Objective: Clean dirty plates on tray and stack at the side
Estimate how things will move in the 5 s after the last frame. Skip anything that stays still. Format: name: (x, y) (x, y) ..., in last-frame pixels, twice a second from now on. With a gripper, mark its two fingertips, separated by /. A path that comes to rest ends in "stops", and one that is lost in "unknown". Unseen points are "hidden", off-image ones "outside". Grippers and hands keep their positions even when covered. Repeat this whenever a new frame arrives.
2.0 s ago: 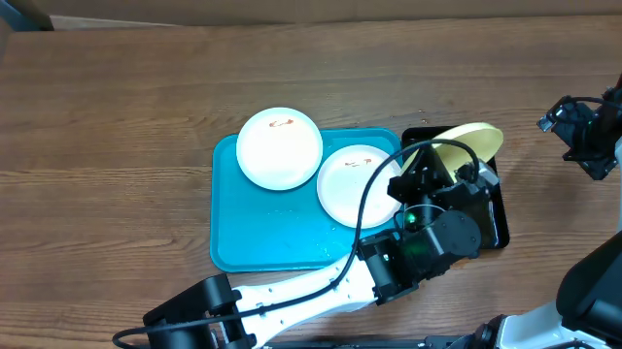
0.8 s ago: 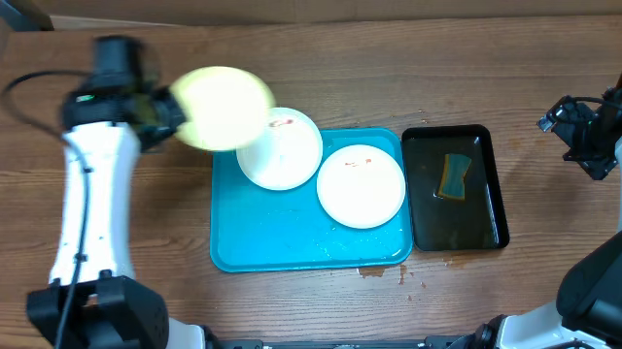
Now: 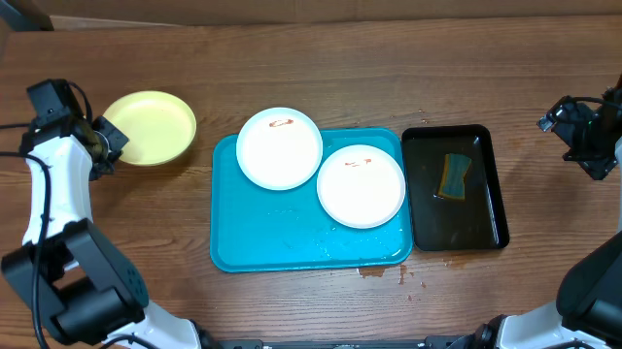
yellow plate: (149, 128) (163, 142) (172, 142) stops
robot's left gripper: (112, 151)/(112, 151) (133, 164)/(134, 162) (141, 175)/(172, 146) (205, 156)/(248, 140) (282, 175)/(331, 176) (302, 182)/(352, 186) (303, 182)/(353, 186) (303, 184)/(352, 188) (302, 183)/(352, 187) (295, 191)/(343, 191) (291, 197)/(337, 195)

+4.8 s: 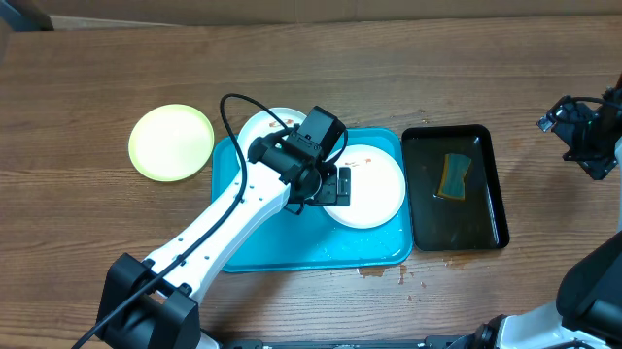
pinkish white plate: (361, 186) (361, 186) (361, 189) (359, 197) (356, 206) (352, 215) stops
green and yellow sponge: (454, 176) (454, 176) (454, 176) (454, 176) (454, 176) (454, 176) (454, 177) (453, 179) (450, 186) (449, 194) (449, 193)
robot's left gripper: (293, 194)/(341, 193) (306, 198)/(328, 195) (321, 211)/(329, 210) (309, 221)/(312, 221) (290, 213)/(307, 214) (308, 211)/(328, 211) (301, 212)/(327, 212) (300, 214)/(327, 213) (305, 207)/(324, 207) (304, 214)/(323, 214) (305, 207)/(310, 207)
robot's right gripper: (542, 126)/(579, 161) (542, 126)/(579, 161) (542, 126)/(579, 161) (522, 131)/(552, 163) (468, 172)/(502, 186) (444, 186)/(476, 196) (442, 201)/(459, 207) (442, 174)/(468, 181) (440, 201)/(455, 205) (441, 183)/(467, 190) (441, 178)/(465, 184)

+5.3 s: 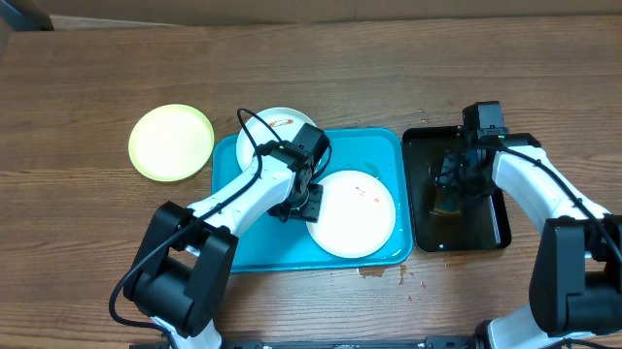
green and yellow sponge: (449, 193) (449, 193) (449, 194) (449, 193) (448, 194) (452, 194) (457, 187) (457, 186) (458, 183) (458, 174) (391, 178)
robot's left gripper: (289, 212)/(312, 215) (306, 213)/(306, 213) (297, 207)/(305, 208) (295, 216)/(319, 219) (297, 217)/(320, 217) (307, 214)/(307, 214) (306, 209)/(307, 209) (298, 210)/(312, 208) (305, 209)/(306, 209) stops
robot's right gripper: (441, 179)/(465, 186) (440, 183)/(466, 190) (438, 179)/(466, 186) (440, 186)/(462, 192) (447, 193)/(448, 193) (462, 186)/(462, 186) (458, 181)/(458, 181) (465, 183)/(465, 183) (464, 183)/(464, 183) (458, 170)/(458, 170) (392, 174)/(392, 174)

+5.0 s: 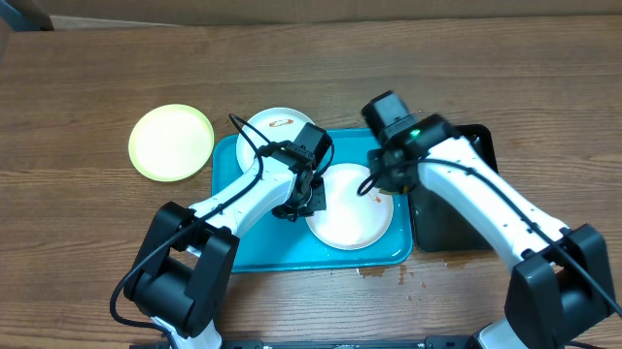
green and yellow sponge: (391, 178) (379, 191) (372, 196) (360, 200) (391, 171) (429, 172) (458, 180) (459, 177) (461, 174) (455, 174) (455, 174)
robot's left gripper: (305, 210)/(305, 210) (305, 210)/(306, 210) (306, 210)/(306, 210) (306, 210)/(306, 210) (306, 210)/(306, 210) (299, 212)/(318, 210) (298, 214)/(320, 211) (300, 215)/(323, 213) (302, 216)/(325, 213) (302, 216)/(325, 213) (309, 217)/(314, 217)
robot's right gripper: (392, 174)/(392, 174) (386, 191)/(386, 191) (375, 196)/(375, 196) (358, 207)/(358, 207) (381, 170)/(381, 170) (456, 159)/(456, 159) (448, 168)/(472, 175) (520, 141)/(538, 153) (506, 185)/(507, 186) (495, 175)/(504, 182) (503, 143)/(520, 157)

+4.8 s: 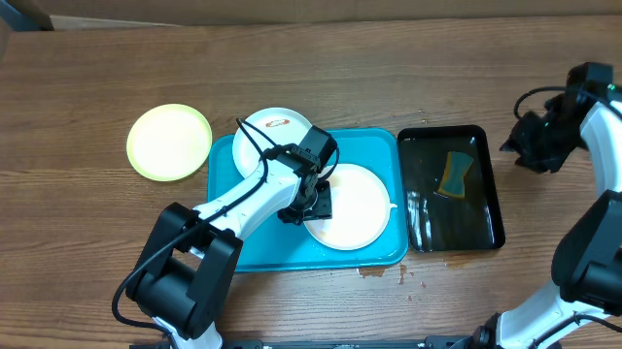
pinkish white plate: (346, 207) (350, 216) (345, 183) (346, 145) (400, 134) (447, 136) (458, 121) (419, 105) (311, 101) (202, 97) (140, 107)
robot's left gripper: (301, 216)/(324, 214) (305, 220)/(305, 220) (296, 186)/(296, 186) (301, 141)/(302, 141) (357, 126)/(357, 126) (412, 130)/(412, 130) (433, 111)/(433, 111) (427, 104)/(428, 104) (402, 118)/(402, 118) (192, 85)/(192, 85) (100, 144)/(100, 144)
robot's right gripper: (501, 151)/(515, 162) (505, 137)/(525, 152) (515, 130)/(539, 149) (543, 123)/(578, 156) (555, 122)/(592, 156) stops

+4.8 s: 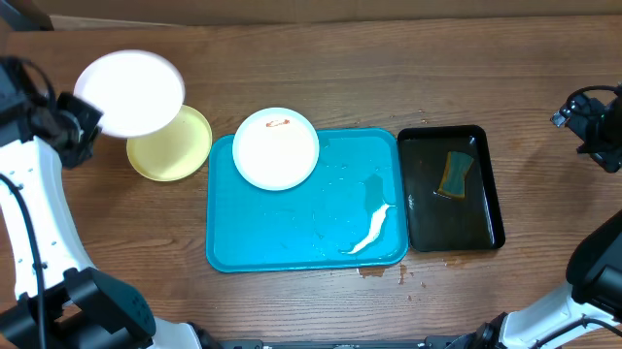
pinkish white plate: (129, 94) (162, 132) (168, 140) stops
white plate with red smear: (276, 148) (276, 148) (276, 148) (276, 148) (276, 148) (292, 171) (294, 173) (292, 175) (304, 172) (307, 182) (309, 191)
robot's left gripper: (97, 127)/(97, 127) (126, 159)/(127, 159) (169, 159)/(187, 138) (237, 165)/(259, 156) (237, 174)/(252, 168) (250, 180)/(250, 180) (252, 202)/(263, 199) (250, 192)/(259, 191) (262, 188)/(267, 188) (265, 193)/(271, 192) (267, 193)/(267, 193)
robot's right gripper: (556, 122)/(593, 156) (556, 122)/(593, 156) (556, 122)/(593, 156) (556, 122)/(593, 156) (556, 122)/(593, 156) (556, 122)/(593, 156) (556, 122)/(593, 156) (556, 122)/(593, 156) (557, 117)/(594, 151) (507, 129)/(533, 146) (450, 170)/(482, 177)

